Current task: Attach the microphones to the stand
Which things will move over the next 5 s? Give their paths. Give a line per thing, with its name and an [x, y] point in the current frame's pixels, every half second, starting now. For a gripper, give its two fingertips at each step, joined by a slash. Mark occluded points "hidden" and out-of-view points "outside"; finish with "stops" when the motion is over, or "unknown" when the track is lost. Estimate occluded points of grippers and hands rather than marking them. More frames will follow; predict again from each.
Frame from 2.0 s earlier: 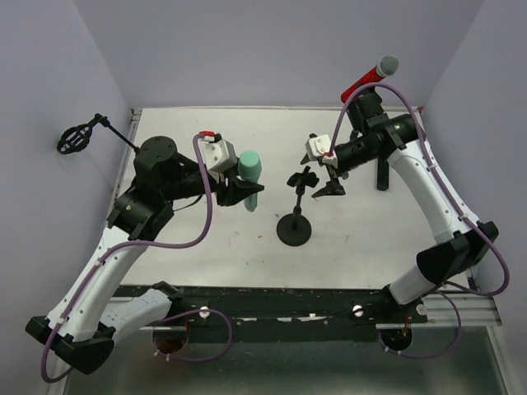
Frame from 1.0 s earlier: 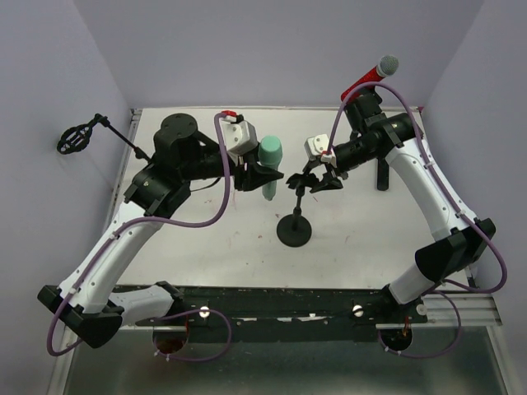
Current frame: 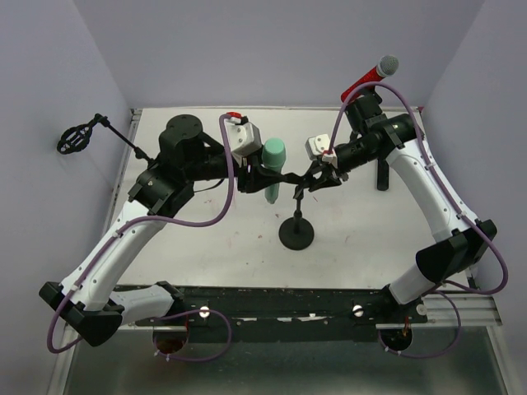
green microphone: [273, 169] [290, 169] [295, 168] [296, 170] [297, 172] [297, 172] [298, 170] [298, 167] [307, 170] [309, 176] [309, 174]
robot's left gripper: [284, 161]/[287, 177] [301, 162]/[304, 176] [305, 161]/[308, 175] [305, 163]/[309, 177] [307, 163]/[311, 176] [307, 163]/[311, 176] [307, 163]/[311, 176] [299, 154]/[310, 175] [286, 149]/[302, 176] [263, 171]/[280, 199] [269, 205]/[282, 230]
robot's right gripper: [308, 188]/[304, 178] [308, 189]/[304, 177] [309, 189]/[304, 176] [309, 192]/[305, 179] [308, 193]/[304, 180] [308, 193]/[304, 180] [310, 200]/[303, 179] [310, 213]/[299, 181] [315, 211]/[309, 178] [322, 210]/[320, 178] [327, 217]/[326, 188]

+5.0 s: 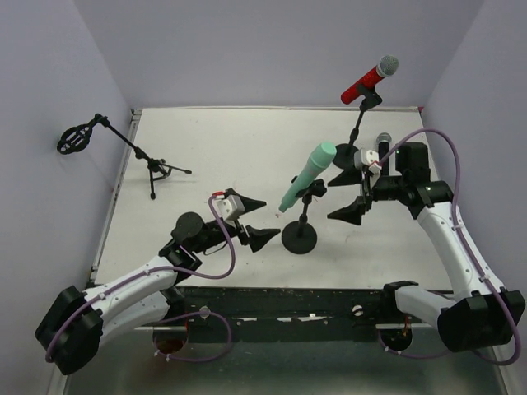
green microphone: [309, 174] [309, 174] [309, 174] [302, 168] [286, 99] [284, 86] [286, 80] [288, 75] stops
black round-base microphone stand: [303, 219] [303, 219] [303, 219] [300, 214] [281, 151] [282, 135] [283, 131] stops
robot's left gripper: [267, 203]/[281, 229] [259, 197]/[275, 223] [238, 198]/[258, 222] [234, 202]/[254, 225] [224, 199]/[247, 221] [220, 200]/[244, 219] [218, 200]/[241, 220] [219, 201]/[243, 217] [181, 177]/[206, 174] [145, 169]/[170, 159] [125, 157]/[150, 146]
robot's right gripper: [328, 214]/[328, 185] [314, 229]/[311, 203] [301, 216]/[300, 199] [295, 206]/[295, 205] [276, 139]/[276, 139] [277, 122]/[277, 121] [277, 136]/[288, 121] [283, 145]/[299, 128] [297, 169]/[313, 149] [304, 208]/[311, 185] [305, 212]/[312, 188]

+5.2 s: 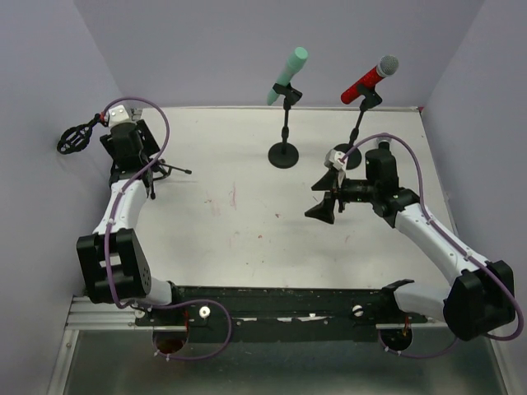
black tripod stand with ring mount: [122, 148] [120, 143] [158, 152] [229, 169] [262, 184] [270, 186] [272, 185] stops
robot's left gripper: [122, 149]/[145, 139] [132, 140]/[134, 139] [168, 146]/[168, 146] [250, 179]/[251, 179] [281, 195]/[282, 195] [282, 189]/[288, 192] [271, 184]/[295, 194] [257, 198]/[282, 217] [208, 193]/[235, 213] [198, 205]/[225, 224] [196, 204]/[224, 222]
robot's right gripper: [305, 212]/[312, 188] [305, 214]/[311, 191] [306, 214]/[313, 189] [319, 201]/[329, 178] [323, 199]/[334, 176] [324, 198]/[335, 176] [326, 197]/[338, 175] [336, 191]/[350, 172] [365, 169]/[388, 171] [377, 172]/[396, 176] [383, 173]/[391, 175]

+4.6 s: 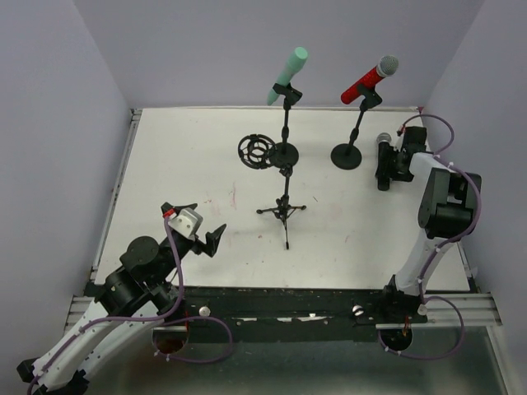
black microphone with silver head: [384, 161] [388, 162] [410, 155] [416, 144] [390, 130] [366, 134] [362, 138] [357, 146] [351, 153] [350, 152] [334, 149]
robot's left gripper: [198, 205]/[225, 224] [196, 204]/[224, 222] [193, 203]/[221, 221] [208, 191]/[232, 215] [254, 157]/[270, 182] [324, 144]/[342, 160] [347, 135]/[366, 142] [352, 132]/[372, 140] [353, 139]/[367, 146] [349, 143]/[363, 150] [347, 140]/[356, 145]
robot's right gripper: [377, 175]/[394, 179] [383, 174]/[392, 176] [401, 183]/[412, 184] [416, 154]/[430, 155] [383, 155]/[392, 149] [363, 161]/[366, 153] [355, 169]/[357, 160] [353, 175]/[353, 166] [351, 181]/[351, 172] [350, 179]/[350, 170] [350, 187]/[350, 165]

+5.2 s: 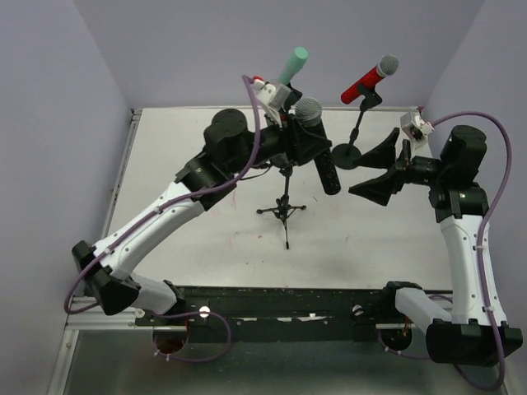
black microphone with silver head: [318, 145] [252, 119] [263, 114] [261, 114] [259, 114] stops
robot's left gripper: [323, 135]/[332, 142] [249, 107]/[262, 120] [263, 102]/[276, 114] [261, 101]/[273, 113] [262, 102]/[273, 114] [259, 102]/[270, 113] [261, 105]/[272, 116] stops
robot's right gripper: [350, 187]/[352, 162] [340, 202]/[349, 184] [340, 199]/[351, 180] stops

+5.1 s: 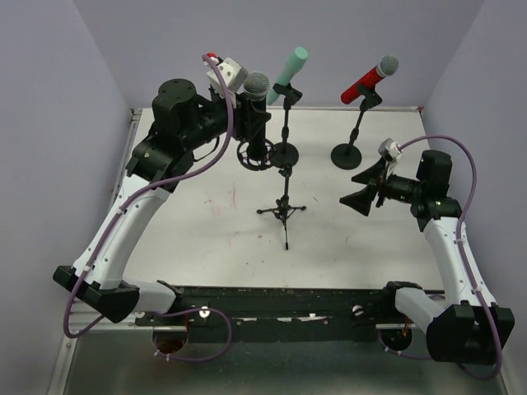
black microphone with silver head: [256, 117] [256, 123] [257, 130] [254, 147] [257, 151] [253, 152] [254, 150] [258, 147] stops
robot's left gripper: [260, 108]/[271, 117] [258, 112]/[269, 120] [260, 125]/[271, 133] [255, 141]/[265, 147] [257, 145]/[267, 152] [240, 143]/[265, 155] [230, 141]/[256, 154] [224, 171]/[247, 187] [266, 193]/[281, 214] [284, 171]/[300, 188] [297, 176]/[298, 177]
robot's right gripper: [341, 198]/[352, 178] [341, 198]/[352, 178] [341, 198]/[352, 178] [341, 198]/[352, 178] [341, 198]/[352, 178] [341, 198]/[352, 178] [341, 198]/[352, 178] [341, 199]/[352, 179] [338, 214]/[347, 192] stops

